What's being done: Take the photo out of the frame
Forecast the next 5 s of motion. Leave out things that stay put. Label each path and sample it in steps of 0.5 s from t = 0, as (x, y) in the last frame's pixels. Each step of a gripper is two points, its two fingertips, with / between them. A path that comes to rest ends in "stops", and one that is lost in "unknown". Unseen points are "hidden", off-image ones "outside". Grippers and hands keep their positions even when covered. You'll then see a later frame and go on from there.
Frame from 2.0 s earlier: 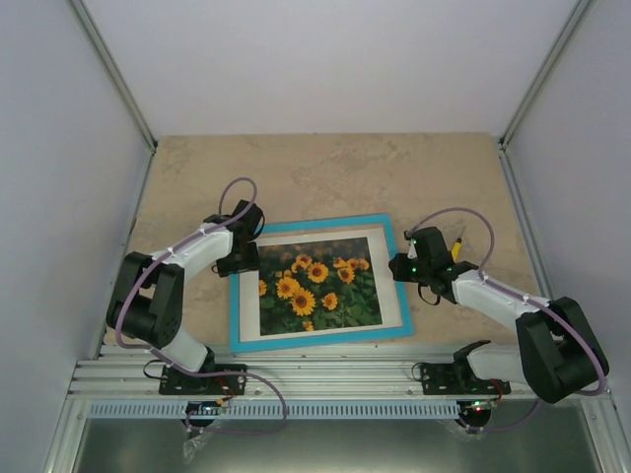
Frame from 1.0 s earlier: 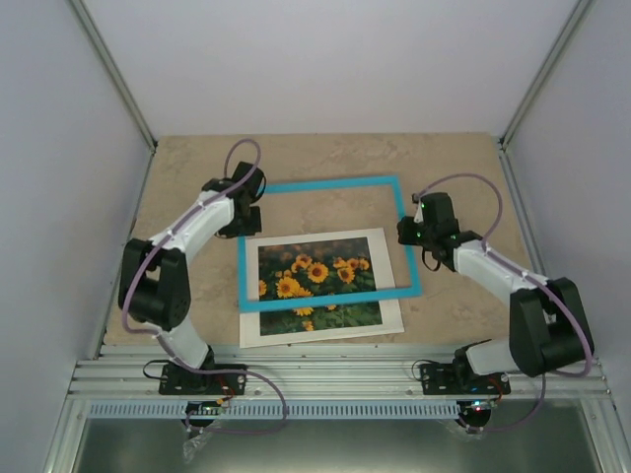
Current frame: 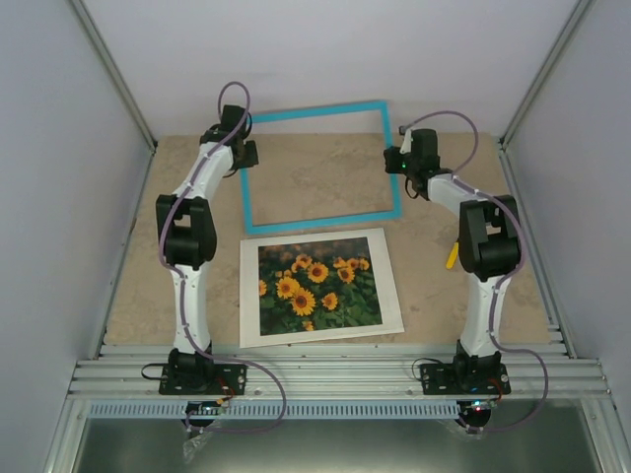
turquoise picture frame: (317, 166) (318, 168) (320, 176) (321, 184) stops
white mat border: (317, 286) (317, 286) (317, 286) (317, 286) (317, 286) (317, 286) (317, 286) (317, 286) (317, 286) (320, 286) (330, 286)
robot's left gripper: (239, 161)/(246, 160) (243, 161)/(249, 160) (248, 168)/(255, 166) (247, 169)/(263, 163) (240, 181)/(261, 170) (236, 230)/(261, 215) (227, 268)/(255, 250) (232, 280)/(259, 262) (237, 279)/(262, 262) (241, 278)/(264, 262) (250, 280)/(273, 266)
robot's right gripper: (384, 153)/(391, 153) (384, 155)/(390, 155) (386, 164)/(392, 165) (384, 169)/(394, 171) (390, 167)/(404, 170) (384, 215)/(403, 219) (380, 242)/(404, 243) stops

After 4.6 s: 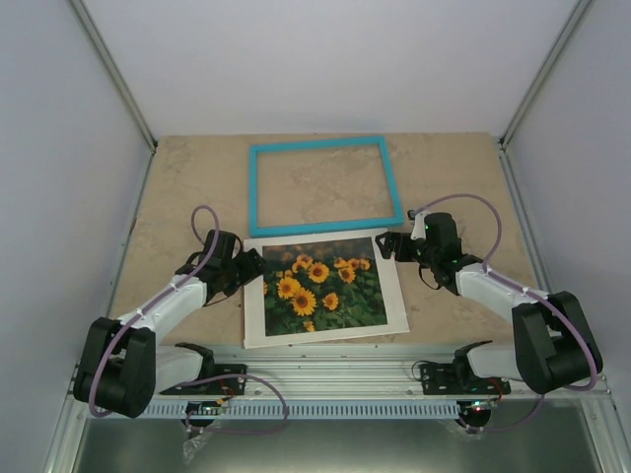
sunflower photo: (318, 285) (318, 285) (318, 285) (318, 285) (318, 285) (319, 284) (325, 282) (329, 280) stops
white mat border: (321, 286) (334, 286) (346, 287) (350, 288) (350, 288) (351, 287) (356, 285) (359, 284) stops
robot's left gripper: (243, 278)/(266, 263) (253, 281)/(276, 267) (271, 278)/(294, 266) (265, 273)/(291, 259) (240, 292)/(269, 274) (240, 302)/(269, 285) (247, 296)/(275, 281) (248, 286)/(278, 272) (250, 304)/(277, 290) (252, 308)/(279, 295) (256, 308)/(282, 294)
robot's right gripper: (376, 239)/(405, 239) (376, 239)/(405, 239) (376, 239)/(405, 239) (375, 239)/(404, 239) (369, 244)/(396, 243) stops

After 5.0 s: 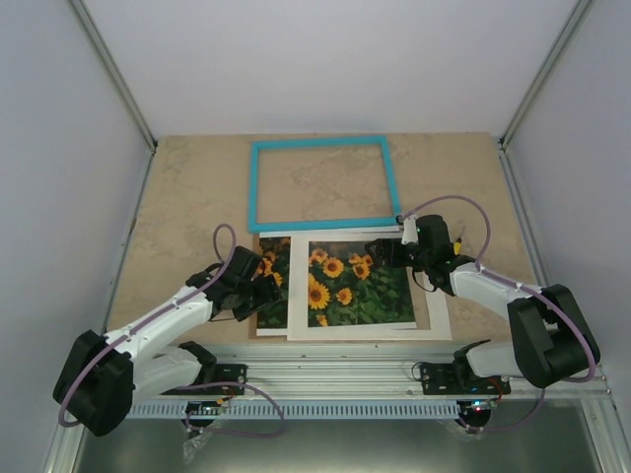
robot's left gripper: (257, 307)/(282, 293) (262, 304)/(286, 289) (258, 311)/(283, 296) (261, 311)/(285, 296) (263, 308)/(286, 294) (264, 308)/(287, 293) (263, 308)/(287, 294) (268, 307)/(291, 293) (259, 304)/(282, 289) (254, 280)/(277, 263) (260, 249)/(282, 232)
robot's right gripper: (366, 247)/(393, 245) (359, 250)/(386, 245) (356, 251)/(382, 245) (336, 261)/(360, 248) (295, 268)/(319, 249) (293, 275)/(318, 253) (290, 273)/(315, 250) (290, 273)/(314, 251) (298, 279)/(323, 256) (302, 283)/(328, 260) (295, 266)/(323, 246)

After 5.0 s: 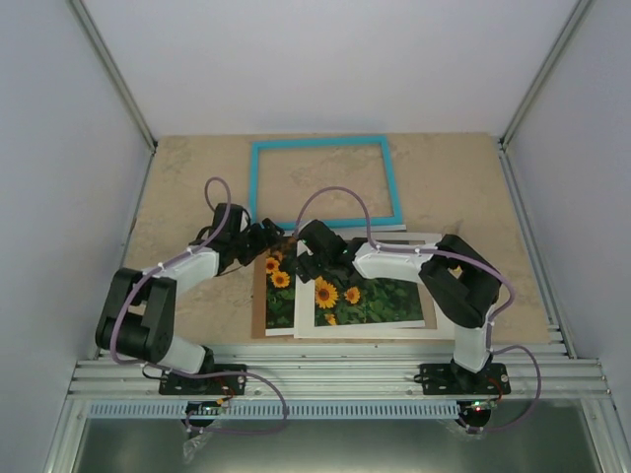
sunflower photo: (341, 279) (341, 279) (342, 280) (346, 282) (349, 283) (349, 283) (349, 283) (348, 282) (330, 283) (300, 279) (269, 256)
robot's left gripper: (261, 248)/(283, 231) (263, 238)/(286, 223) (266, 236)/(288, 222) (272, 239)/(293, 225) (275, 247)/(294, 232) (278, 253)/(296, 239) (283, 256)/(290, 250) (284, 250)/(284, 250) (266, 250)/(266, 250) (245, 237)/(245, 237) (218, 214)/(218, 214)
robot's right gripper: (295, 266)/(322, 245) (293, 266)/(320, 246) (292, 265)/(319, 245) (292, 265)/(319, 245) (295, 260)/(322, 242) (295, 259)/(323, 241) (299, 257)/(327, 241) (305, 252)/(334, 238) (314, 247)/(343, 233) (319, 243)/(348, 230) (333, 237)/(364, 226)

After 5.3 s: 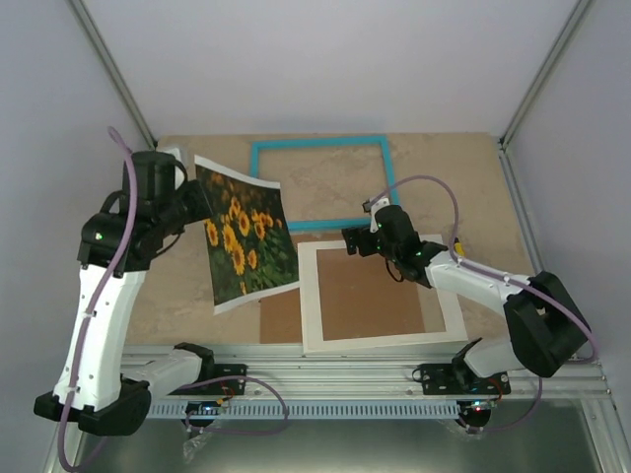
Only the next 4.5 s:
sunflower photo: (248, 236) (240, 202) (281, 178) (317, 203) (336, 273) (345, 289) (346, 286) (343, 282) stops
robot's left gripper: (204, 193)/(204, 193) (215, 156)/(215, 156) (266, 137)/(266, 137) (281, 161)/(281, 161) (282, 235)/(282, 235) (280, 258)/(280, 258) (278, 253)/(278, 253) (262, 248)/(278, 243) (207, 231)/(238, 213) (149, 243)/(180, 226)
robot's right gripper: (343, 231)/(376, 222) (357, 222)/(391, 217) (365, 217)/(401, 214) (383, 208)/(422, 207) (377, 219)/(414, 214) (372, 224)/(408, 218) (371, 226)/(406, 220) (373, 226)/(409, 220) (409, 211)/(450, 213) (420, 218)/(462, 218)

